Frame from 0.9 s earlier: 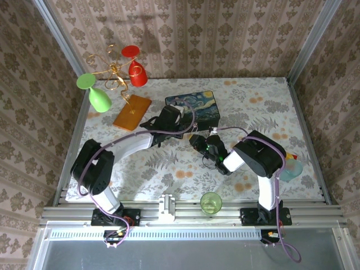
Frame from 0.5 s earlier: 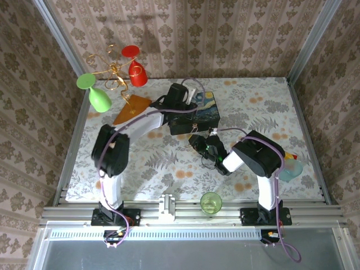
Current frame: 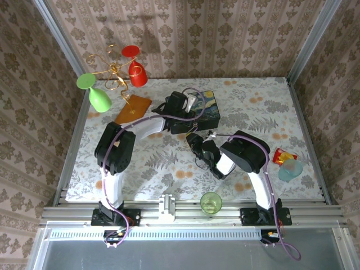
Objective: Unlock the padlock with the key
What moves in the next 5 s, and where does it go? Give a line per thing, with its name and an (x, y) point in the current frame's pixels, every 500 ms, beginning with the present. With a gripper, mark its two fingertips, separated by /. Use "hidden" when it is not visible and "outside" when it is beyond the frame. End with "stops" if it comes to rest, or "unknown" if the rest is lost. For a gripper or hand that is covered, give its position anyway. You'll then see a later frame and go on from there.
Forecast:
Starry Night painted box: (192, 111) (191, 112) (189, 113) (189, 115) (189, 118) (190, 119) (191, 119) (190, 120) (187, 122) (185, 123) (184, 123)
brass padlock with key: (190, 132) (192, 132) (196, 132) (198, 131) (201, 133) (199, 136) (199, 137) (200, 135) (206, 130) (214, 121) (224, 133)
robot's left gripper: (193, 116)/(193, 116) (193, 117)/(193, 117) (193, 119)/(193, 119) (192, 120)/(192, 120) (196, 123)/(196, 123) (192, 122)/(193, 122) (209, 111)/(209, 111) (206, 115)/(206, 115) (205, 117)/(205, 117) (202, 117)/(202, 117) (183, 113)/(189, 115)
robot's right gripper: (187, 135)/(189, 138) (191, 133)/(192, 136) (194, 133)/(195, 136) (197, 130)/(199, 133) (205, 132)/(208, 134) (198, 138)/(201, 140) (197, 137)/(200, 140) (200, 136)/(202, 138) (205, 132)/(208, 135) (214, 123)/(217, 125) (225, 142)/(230, 142)

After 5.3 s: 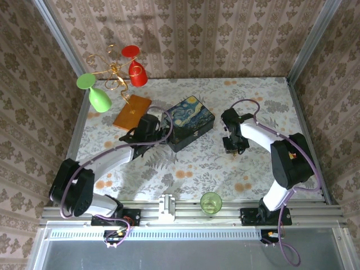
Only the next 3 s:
Starry Night painted box: (184, 123) (191, 120) (195, 120) stops
robot's left gripper: (162, 131)/(171, 132) (166, 128)/(176, 127) (170, 119)/(180, 119) (166, 111)/(177, 111) (161, 109)/(172, 109) (120, 125)/(140, 127) (107, 135)/(126, 134)
robot's right gripper: (230, 151)/(236, 150) (232, 154)/(237, 153) (232, 154)/(238, 153) (232, 154)/(239, 153) (231, 143)/(243, 141) (257, 118)/(279, 123) (249, 128)/(268, 131)

